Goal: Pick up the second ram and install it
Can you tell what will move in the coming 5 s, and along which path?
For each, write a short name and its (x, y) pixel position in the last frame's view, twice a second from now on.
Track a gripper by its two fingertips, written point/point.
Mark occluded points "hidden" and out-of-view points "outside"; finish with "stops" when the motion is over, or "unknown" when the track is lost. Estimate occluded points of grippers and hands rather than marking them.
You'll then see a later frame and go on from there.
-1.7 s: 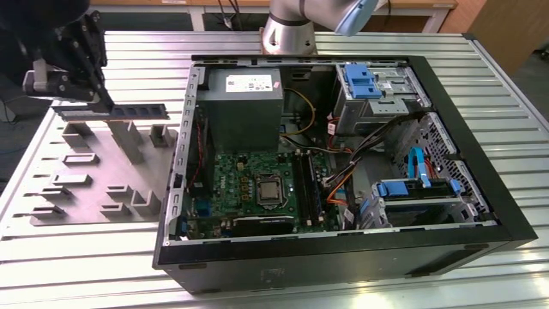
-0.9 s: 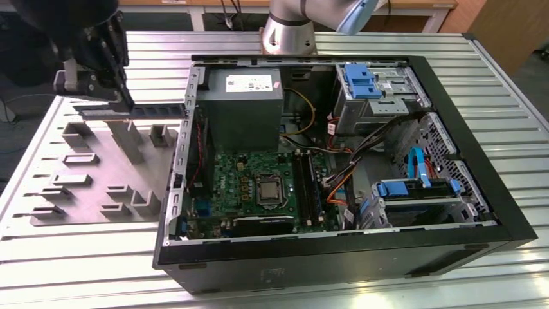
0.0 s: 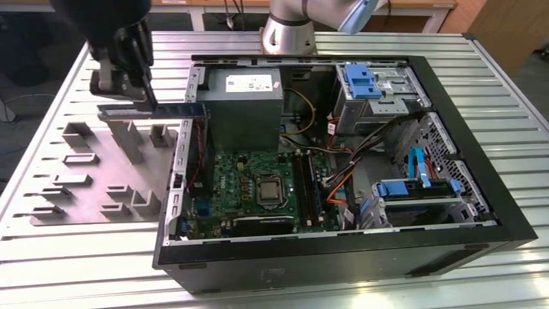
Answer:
blue RAM stick: (152, 112) (168, 111) (185, 110) (201, 110) (216, 109) (232, 108) (247, 108) (261, 108) (274, 108) stops
gripper: (154, 123)/(154, 124) (168, 122)/(167, 123) (182, 122)/(182, 123) (197, 121)/(196, 122) (212, 121)/(212, 122) (227, 120)/(227, 121) (243, 120)/(243, 121) (257, 119)/(257, 120) (269, 119)/(269, 120) stops

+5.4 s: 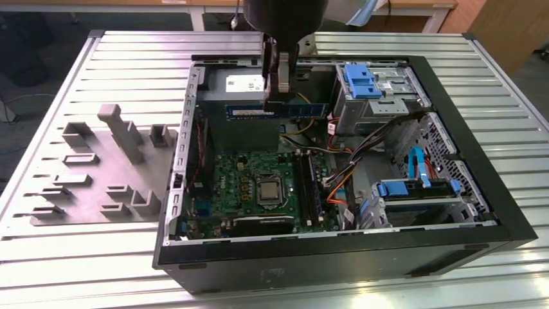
blue RAM stick: (276, 112) (276, 114) (276, 117) (276, 119) (276, 122) (275, 124) (274, 127) (273, 130) (273, 132) (272, 135) (271, 137)
gripper: (272, 122)/(272, 123) (272, 124)/(272, 125) (272, 127)/(272, 128) (271, 129)/(271, 130) (271, 132)/(271, 132) (271, 134)/(271, 135) (271, 136)/(271, 137) (270, 139)/(271, 140) (269, 141)/(269, 142) (269, 144)/(269, 145) (269, 146)/(269, 147)

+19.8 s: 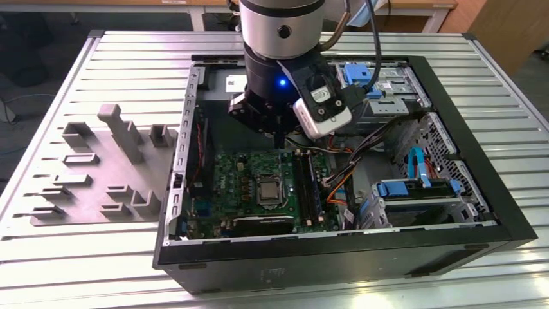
blue RAM stick: (280, 152) (282, 153) (284, 154) (286, 156) (287, 158) (291, 160) (293, 162) (295, 164) (297, 167) (298, 169) (299, 170)
gripper: (281, 155)/(280, 156) (282, 156)/(281, 156) (284, 157)/(284, 157) (287, 158)/(286, 158) (288, 159)/(287, 159) (290, 161)/(290, 161) (293, 163)/(292, 163) (294, 164)/(293, 164) (295, 166)/(294, 166) stops

